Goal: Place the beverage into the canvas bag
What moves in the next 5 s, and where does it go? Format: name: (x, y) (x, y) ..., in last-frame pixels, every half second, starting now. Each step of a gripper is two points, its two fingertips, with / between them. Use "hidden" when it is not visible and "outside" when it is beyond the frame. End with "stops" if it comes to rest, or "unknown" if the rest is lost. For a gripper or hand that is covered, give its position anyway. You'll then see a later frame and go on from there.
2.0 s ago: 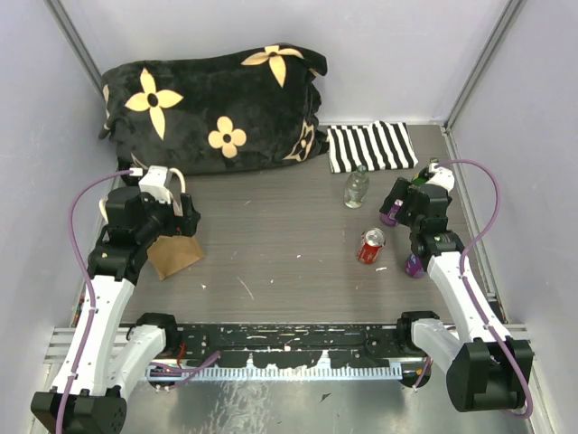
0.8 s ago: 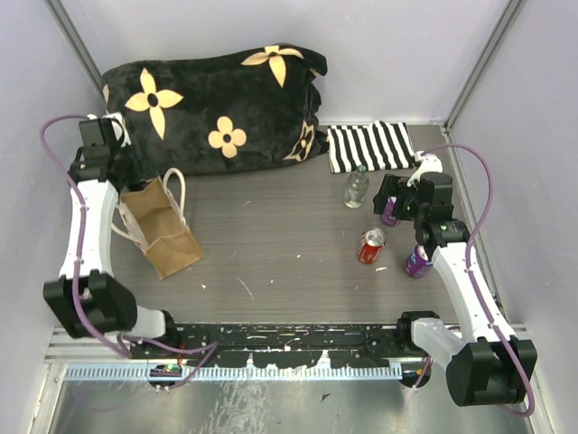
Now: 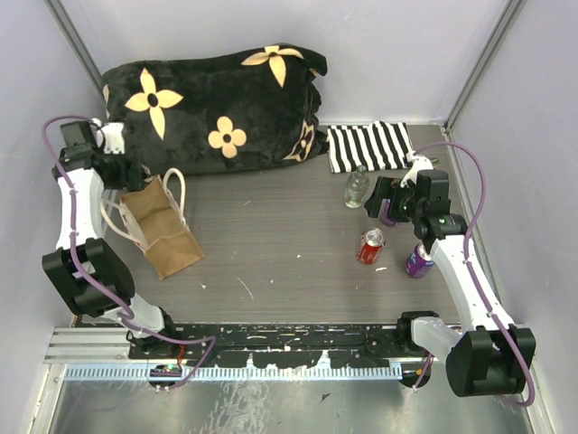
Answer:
brown canvas bag: (160, 228) (160, 228) (167, 227) (169, 226) (213, 242) (250, 228) (284, 230) (296, 234) stops
robot's left gripper: (112, 183)/(141, 183) (105, 209)/(134, 206) (116, 227)/(136, 224) (136, 223)/(137, 223) (188, 229)/(189, 229) (224, 220)/(225, 220) (260, 219)/(261, 219) (272, 221)/(273, 221) (262, 220)/(288, 219) (263, 192)/(288, 195) (260, 187)/(286, 192)
robot's right gripper: (366, 204)/(396, 207) (364, 208)/(393, 212) (363, 208)/(391, 211) (363, 208)/(392, 211) (367, 197)/(396, 200) (369, 197)/(399, 201) (372, 198)/(403, 202) (375, 197)/(406, 201) (389, 189)/(423, 196) (396, 169)/(428, 174) (415, 150)/(445, 158)

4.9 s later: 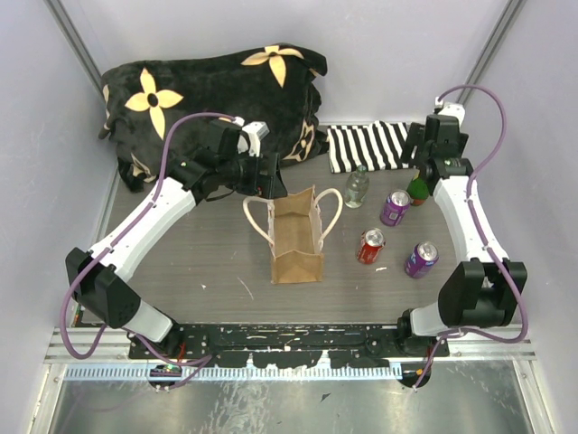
green glass bottle: (422, 184) (422, 184) (422, 184) (422, 184) (421, 184) (421, 187) (407, 168) (381, 133) (336, 132) (299, 171) (288, 200)
robot's left gripper: (260, 187)/(286, 192) (260, 187)/(285, 192) (259, 190)/(284, 195) (259, 191)/(284, 196) (259, 190)/(284, 196) (258, 190)/(283, 196) (257, 189)/(282, 195) (246, 184)/(272, 187) (230, 187)/(255, 186) stops
robot's right gripper: (412, 154)/(443, 161) (422, 153)/(451, 161) (413, 174)/(440, 183) (416, 169)/(441, 178) (423, 168)/(435, 173) (422, 169)/(436, 174) (424, 153)/(438, 158) (399, 104)/(415, 107) (329, 105)/(345, 103) (278, 152)/(295, 146) (279, 181)/(294, 176)

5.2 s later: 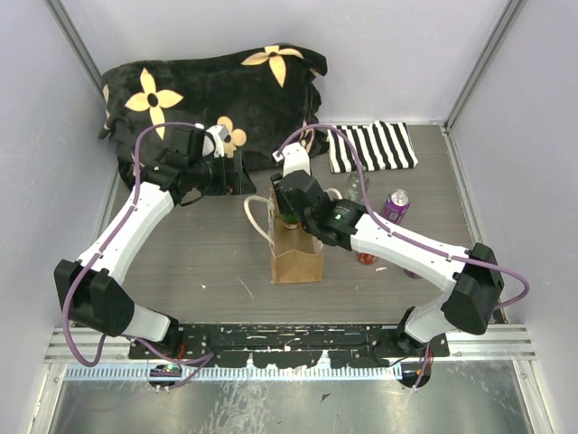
green glass bottle: (290, 207) (296, 214) (301, 215) stops
robot's right gripper: (281, 192)/(296, 186) (286, 199)/(300, 194) (296, 199)/(311, 196) (298, 198)/(312, 195) (297, 202)/(311, 199) (296, 202)/(309, 199) (288, 196)/(307, 191) (302, 126)/(324, 125) (350, 145)/(371, 147) (350, 168)/(369, 170) (353, 172)/(370, 174)

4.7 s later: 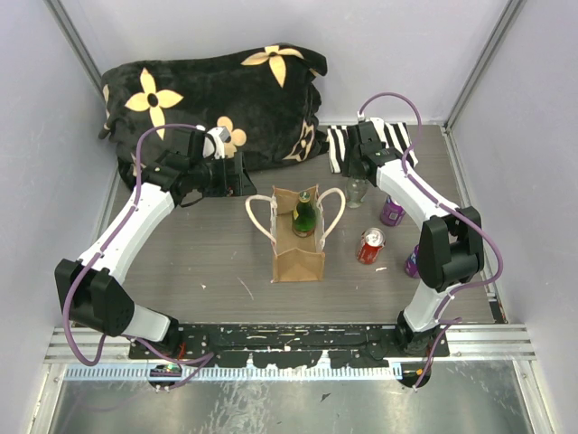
clear glass bottle: (357, 187) (357, 187) (357, 187) (359, 189) (359, 186) (359, 187) (358, 191) (358, 188) (350, 175) (328, 153) (299, 155)
robot's right gripper: (352, 171)/(370, 173) (355, 172)/(369, 173) (356, 171)/(369, 173) (360, 171)/(372, 173) (361, 167)/(372, 169) (360, 168)/(370, 169) (358, 170)/(368, 170) (359, 167)/(369, 168) (358, 155)/(369, 156) (333, 131)/(344, 132) (298, 125)/(309, 123)

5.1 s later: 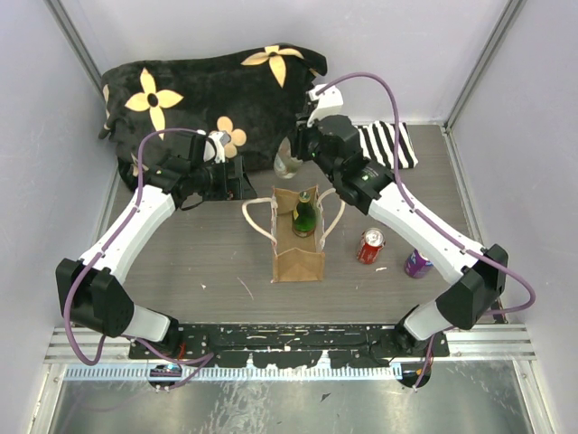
clear glass bottle: (290, 156) (278, 182) (283, 196) (287, 204) (286, 211) (283, 215) (284, 216) (285, 217) (287, 220) stops
robot's right gripper: (289, 133)/(300, 131) (273, 161)/(284, 158) (280, 168)/(292, 165) (285, 183)/(296, 180) (280, 184)/(291, 182) (277, 192)/(288, 189) (278, 196)/(288, 193) (276, 197)/(286, 193) (280, 203)/(289, 200) (276, 205)/(291, 199) (274, 200)/(290, 194)

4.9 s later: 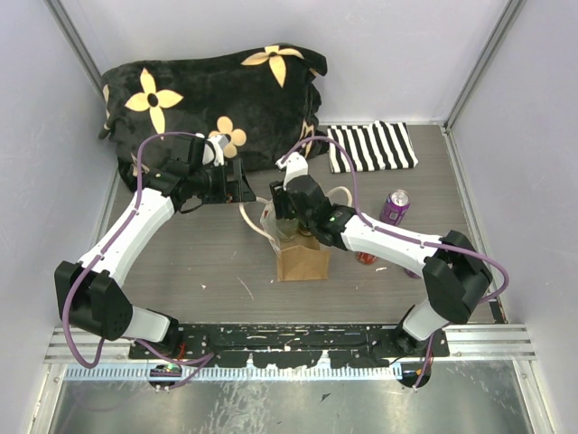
purple soda can: (395, 208) (395, 208) (395, 208) (395, 208) (395, 208) (395, 208) (396, 199) (361, 151) (298, 166) (296, 210) (307, 223)
robot's left gripper: (230, 199)/(254, 197) (236, 200)/(259, 198) (244, 201)/(265, 200) stops
robot's right gripper: (274, 201)/(289, 195) (283, 139)/(303, 137) (364, 160)/(386, 163) (384, 184)/(408, 188) (389, 196)/(414, 201) (383, 209)/(408, 213) (385, 200)/(408, 204) (354, 138)/(378, 141) (288, 176)/(313, 172) (295, 214)/(322, 210) (301, 227)/(326, 223)

